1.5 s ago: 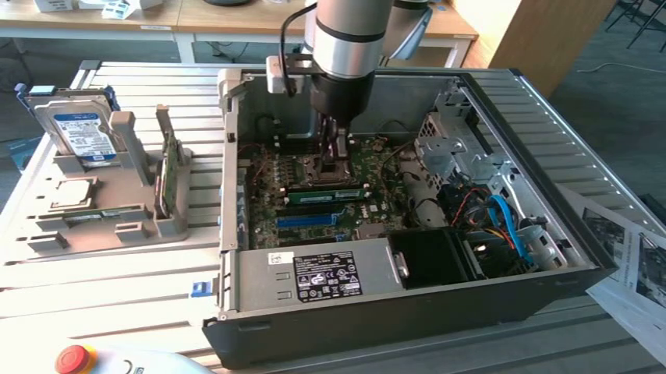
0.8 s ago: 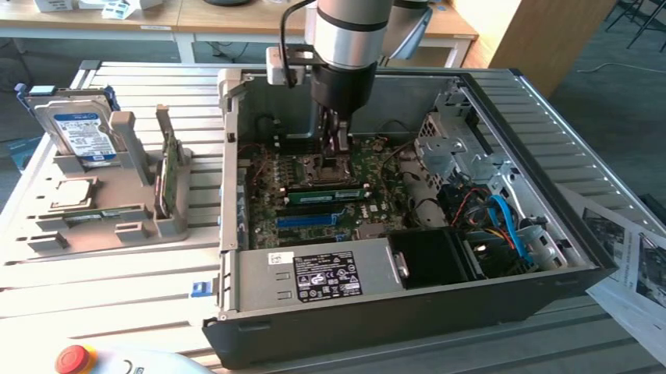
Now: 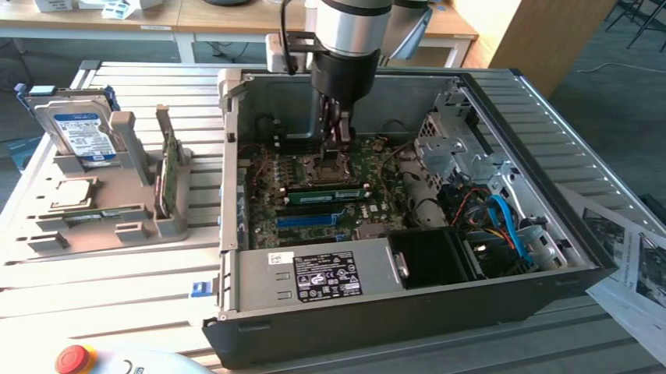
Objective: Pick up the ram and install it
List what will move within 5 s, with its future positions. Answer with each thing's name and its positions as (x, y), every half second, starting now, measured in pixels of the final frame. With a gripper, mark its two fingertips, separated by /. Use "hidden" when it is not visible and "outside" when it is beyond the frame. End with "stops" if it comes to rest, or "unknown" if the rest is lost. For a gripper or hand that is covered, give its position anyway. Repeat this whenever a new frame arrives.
gripper: (327, 158)/(327, 158) (328, 154)/(328, 154) (328, 149)/(328, 149) (329, 144)/(329, 145) (329, 140)/(329, 141) (329, 136)/(330, 136) (330, 132)/(330, 132) (330, 127)/(330, 127) (331, 123)/(331, 123) (331, 119)/(331, 119) (331, 117)/(331, 117)

